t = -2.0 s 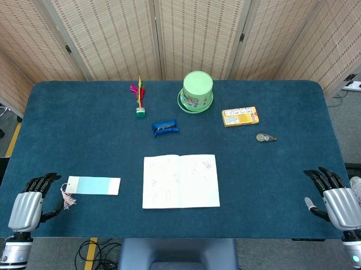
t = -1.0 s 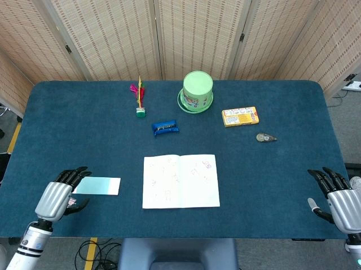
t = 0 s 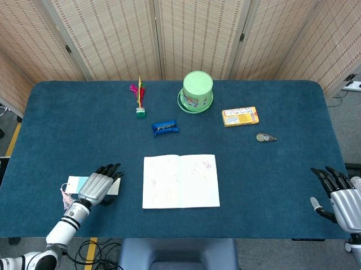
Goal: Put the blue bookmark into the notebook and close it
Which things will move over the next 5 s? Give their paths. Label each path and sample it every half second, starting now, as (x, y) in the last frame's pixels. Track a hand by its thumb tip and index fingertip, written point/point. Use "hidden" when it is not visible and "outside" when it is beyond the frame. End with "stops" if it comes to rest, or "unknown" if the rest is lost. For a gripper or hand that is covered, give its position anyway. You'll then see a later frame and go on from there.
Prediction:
blue bookmark with tassel: (93, 186) (93, 186) (93, 186) (93, 186) (93, 186) (94, 187) (105, 176) (139, 168) (177, 174) (191, 176) (198, 182)
left robot hand: (115, 199)/(123, 174) (112, 198)/(120, 175) (109, 198)/(115, 176) (110, 196)/(115, 176) (111, 193)/(116, 176) (111, 191)/(115, 178) (119, 183)/(126, 170) (154, 181)/(162, 172) (191, 195)/(199, 190) (206, 200)/(214, 195) (210, 203)/(218, 197)
right robot hand: (312, 198)/(311, 168) (313, 198)/(312, 168) (314, 198)/(314, 169) (315, 199)/(314, 169) (316, 198)/(316, 169) (318, 198)/(318, 168) (319, 197)/(319, 168) (323, 197)/(324, 168) (329, 200)/(332, 169) stops

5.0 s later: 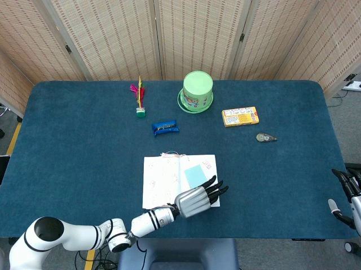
left robot hand: (210, 203)/(218, 197) (200, 196)/(211, 181) (148, 179)/(157, 154) (104, 180)/(109, 150) (82, 190)/(84, 159) (79, 195)/(81, 164) (80, 197)/(82, 166) (80, 198)/(82, 167) (79, 198)/(81, 168) (78, 199)/(80, 168) (74, 200)/(76, 169)
right robot hand: (330, 199)/(332, 169) (325, 200)/(325, 170) (306, 203)/(300, 175) (280, 207)/(267, 181) (248, 211)/(232, 189) (229, 212)/(212, 195) (223, 210)/(206, 194) (220, 211)/(203, 194) (213, 212)/(195, 196) (209, 214)/(191, 198) (202, 214)/(179, 190)

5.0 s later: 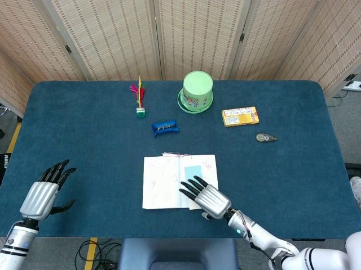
left robot hand: (74, 200)/(76, 169) (72, 199)/(74, 168) (71, 199)/(72, 169) (72, 200)/(73, 170) (71, 201)/(72, 170) (71, 201)/(72, 171) (71, 201)/(72, 170) (80, 195)/(85, 166) (107, 195)/(121, 172) (131, 207)/(148, 188) (144, 210)/(163, 191)
right robot hand: (202, 214)/(179, 190) (195, 208)/(170, 185) (192, 206)/(169, 183) (205, 197)/(185, 178) (201, 201)/(181, 182) (198, 202)/(178, 184) (198, 201)/(177, 183) (220, 191)/(200, 167) (271, 190)/(259, 160) (288, 197)/(281, 165) (293, 198)/(287, 165)

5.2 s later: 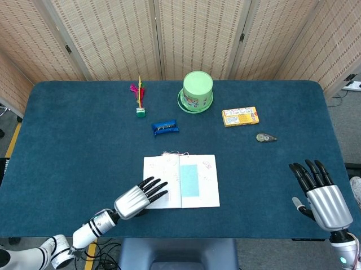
blue bookmark with tassel: (190, 181) (190, 181) (189, 180) (191, 178) (190, 178) (182, 180) (177, 183) (178, 184) hidden hidden hidden
white and yellow notebook: (180, 182) (180, 182) (180, 181) (183, 179) (182, 177) (174, 180) (173, 183) (182, 183) (186, 183) stops
left robot hand: (148, 210)/(168, 191) (151, 210)/(170, 192) (151, 204)/(166, 188) (156, 199)/(167, 187) (156, 195)/(164, 187) (149, 197)/(157, 191) (152, 203)/(162, 200) (171, 201)/(180, 197) (171, 188)/(181, 176) (134, 178)/(142, 153) (81, 183)/(76, 153)
right robot hand: (294, 198)/(289, 165) (296, 198)/(291, 164) (298, 198)/(294, 164) (299, 197)/(296, 164) (300, 197)/(297, 164) (297, 197)/(293, 164) (297, 199)/(294, 165) (303, 201)/(302, 167) (306, 201)/(307, 167) (309, 200)/(309, 166) (306, 197)/(302, 165)

